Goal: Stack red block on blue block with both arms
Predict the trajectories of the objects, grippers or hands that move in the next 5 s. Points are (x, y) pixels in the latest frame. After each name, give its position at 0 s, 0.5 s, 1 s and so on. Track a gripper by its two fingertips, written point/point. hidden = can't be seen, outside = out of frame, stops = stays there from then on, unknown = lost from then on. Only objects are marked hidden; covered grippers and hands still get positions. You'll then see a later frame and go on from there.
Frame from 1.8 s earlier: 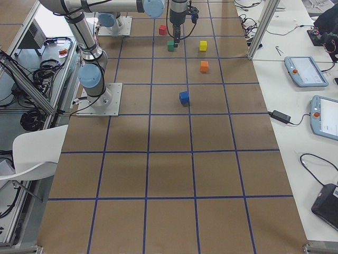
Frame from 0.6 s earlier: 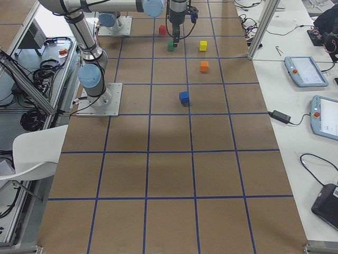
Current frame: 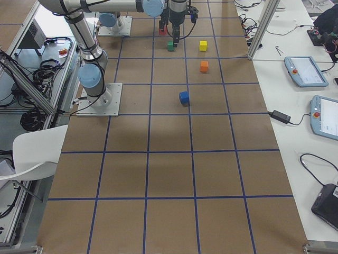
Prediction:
red block: (163, 30) (162, 30) (166, 31) (177, 35) (188, 39) (189, 47) (189, 55) stops
robot's left gripper: (166, 25)/(162, 32) (164, 28)/(161, 34) (166, 27)/(164, 31) (178, 24)/(178, 27) (188, 35)/(190, 39) (191, 48)/(192, 52) (189, 50)/(190, 55) (193, 42)/(194, 49) (196, 12)/(195, 19) outside/(187, 1) outside
robot's right gripper: (174, 36)/(175, 47) (174, 36)/(175, 47) (174, 36)/(175, 47) (174, 37)/(174, 47) (173, 37)/(174, 47) (174, 37)/(174, 47) (174, 37)/(175, 48) (174, 37)/(175, 48) (177, 39)/(178, 50) (186, 44)/(187, 55) (195, 45)/(198, 54)

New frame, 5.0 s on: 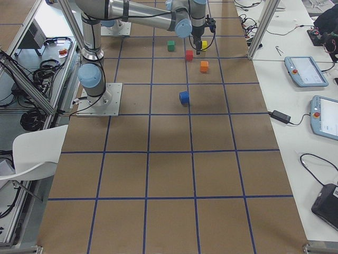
red block: (189, 55) (189, 55) (189, 55) (189, 55) (189, 56) (189, 55) (190, 53) (189, 53) (186, 60) (183, 67) (185, 77)
robot's right gripper: (195, 45)/(197, 55) (193, 42)/(195, 52) (191, 45)/(193, 54) (189, 46)/(191, 56) (187, 49)/(189, 58) (187, 51)/(188, 58) (188, 49)/(188, 55) (189, 47)/(189, 53) (184, 54)/(185, 60) (182, 68)/(184, 74) (185, 78)/(188, 85)

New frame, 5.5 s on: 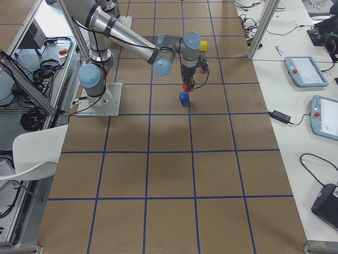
robot's right gripper: (186, 83)/(189, 90) (183, 86)/(185, 93) (182, 87)/(185, 94) (182, 88)/(184, 95) (182, 88)/(184, 95) (183, 89)/(185, 96) (183, 89)/(186, 96) (183, 87)/(187, 96) (186, 79)/(190, 90) (185, 61)/(189, 73) (182, 45)/(186, 56)

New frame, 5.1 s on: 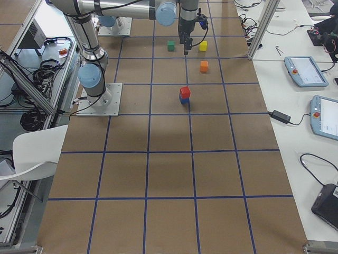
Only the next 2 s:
robot's right gripper: (182, 44)/(186, 55) (181, 40)/(183, 50) (181, 37)/(182, 47) stops

